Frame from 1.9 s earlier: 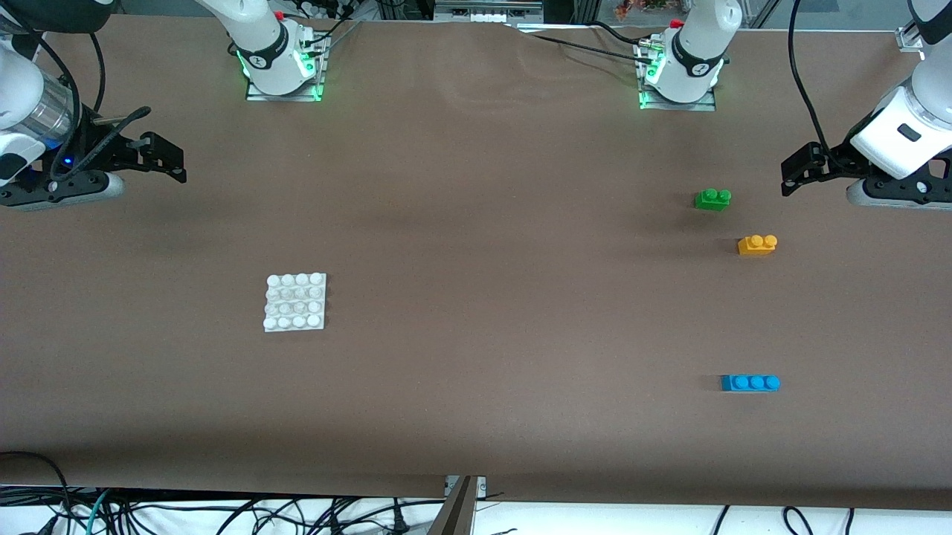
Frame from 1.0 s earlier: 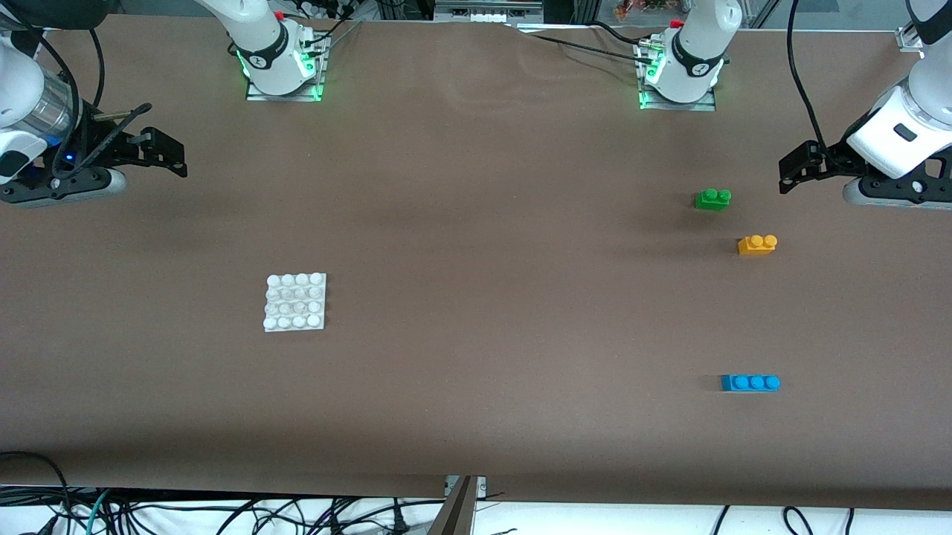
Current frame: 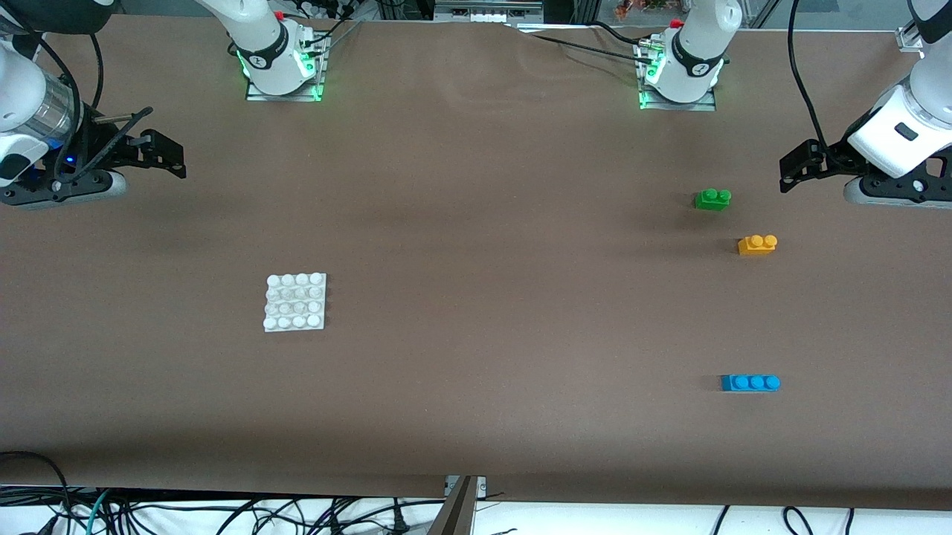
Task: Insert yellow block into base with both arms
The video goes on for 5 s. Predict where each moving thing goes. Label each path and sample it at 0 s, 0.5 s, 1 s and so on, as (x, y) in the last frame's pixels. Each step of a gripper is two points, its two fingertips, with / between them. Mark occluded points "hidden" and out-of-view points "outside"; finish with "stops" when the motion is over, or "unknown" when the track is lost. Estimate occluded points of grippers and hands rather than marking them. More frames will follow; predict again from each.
robot's right gripper: (124, 182)/(180, 173) (126, 182)/(181, 174) (128, 184)/(183, 175) (130, 184)/(185, 176) (138, 190)/(191, 182) (158, 215)/(209, 207) (197, 257)/(242, 252) (235, 288)/(274, 287) (251, 296)/(288, 296) (255, 301)/(292, 301) (261, 302)/(290, 303)

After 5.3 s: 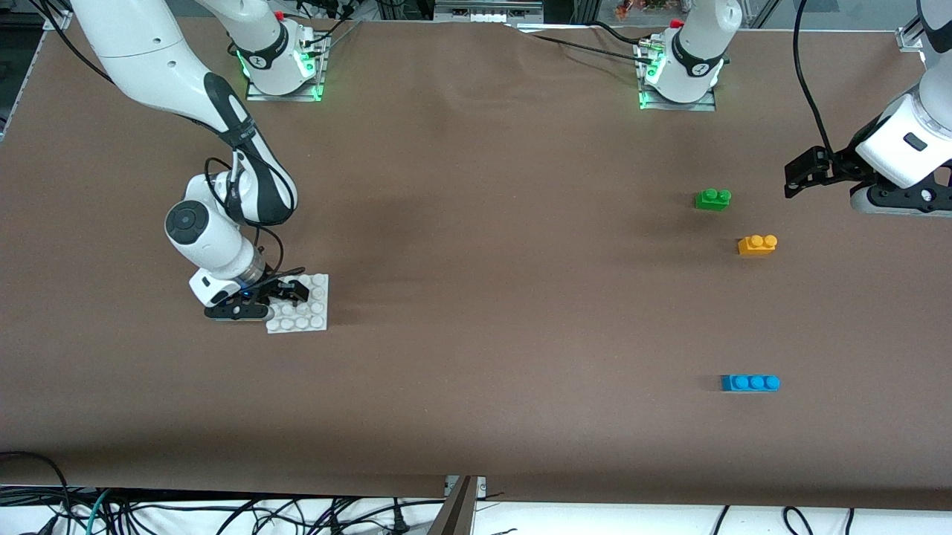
white studded base: (297, 303) (342, 307) (401, 302) (460, 296) (494, 285) (504, 279) stops
robot's right gripper: (268, 303)/(297, 304) (310, 306)/(338, 308) (378, 301)/(406, 303) (432, 293)/(460, 295) (467, 282)/(496, 282) (475, 278)/(504, 277) (475, 281)/(509, 280) (416, 278)/(460, 281) (264, 248)/(315, 244) (192, 189)/(246, 186) (172, 188)/(228, 183)

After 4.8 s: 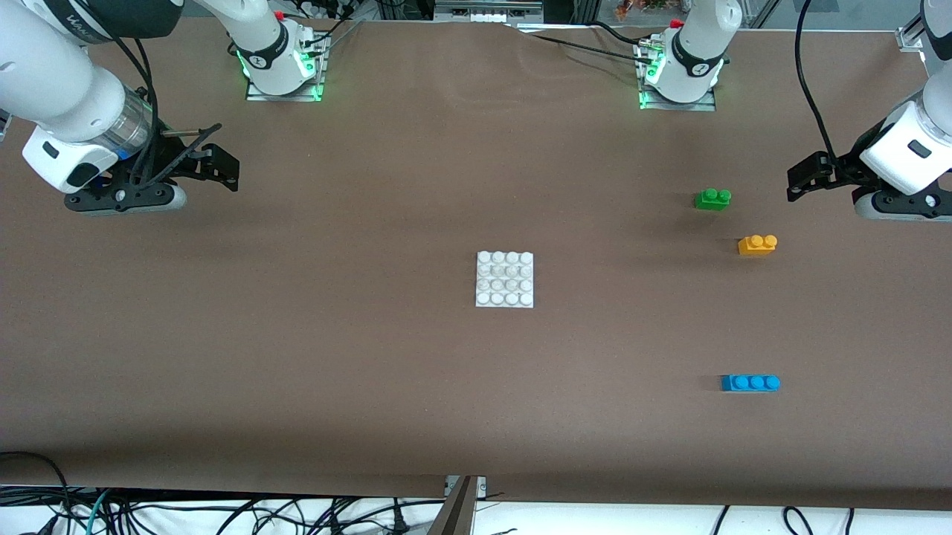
yellow block: (757, 245) (757, 245) (757, 245) (757, 245) (757, 245) (757, 245) (757, 245) (763, 250) (776, 254) (783, 256) (725, 255)
robot's left gripper: (791, 195)/(851, 197) (804, 207)/(861, 206) (811, 245)/(860, 242) (770, 255)/(811, 255) (758, 242)/(797, 242) (746, 241)/(784, 241) (748, 242)/(774, 242) (751, 245)/(775, 245) (775, 247)/(802, 247) (779, 252)/(809, 254) (721, 250)/(752, 255)
robot's right gripper: (176, 189)/(232, 185) (167, 186)/(223, 181) (147, 186)/(204, 181) stops

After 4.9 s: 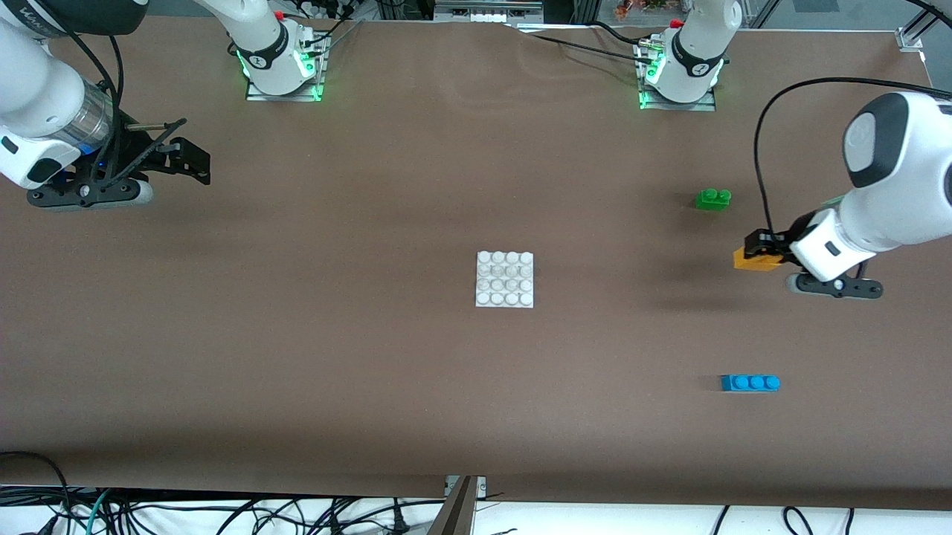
yellow block: (756, 259) (631, 243) hidden hidden hidden hidden hidden hidden hidden (506, 269) (506, 269)
robot's left gripper: (745, 253)/(776, 256) (622, 236)/(653, 239) (512, 229)/(539, 233) (499, 252)/(526, 256) (493, 256)/(519, 260) (497, 259)/(523, 263) (493, 262)/(519, 265) (493, 263)/(519, 266) (485, 266)/(525, 270) (572, 275)/(621, 275) (712, 282)/(768, 281)

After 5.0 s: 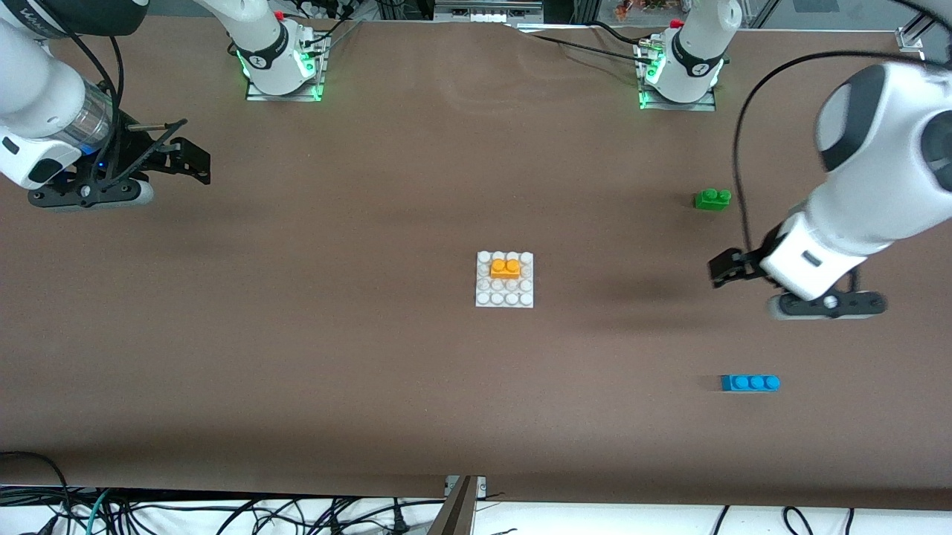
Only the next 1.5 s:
robot's left gripper: (720, 278)/(776, 277) (793, 233)/(857, 236) (812, 201)/(873, 205) (794, 194)/(855, 200)

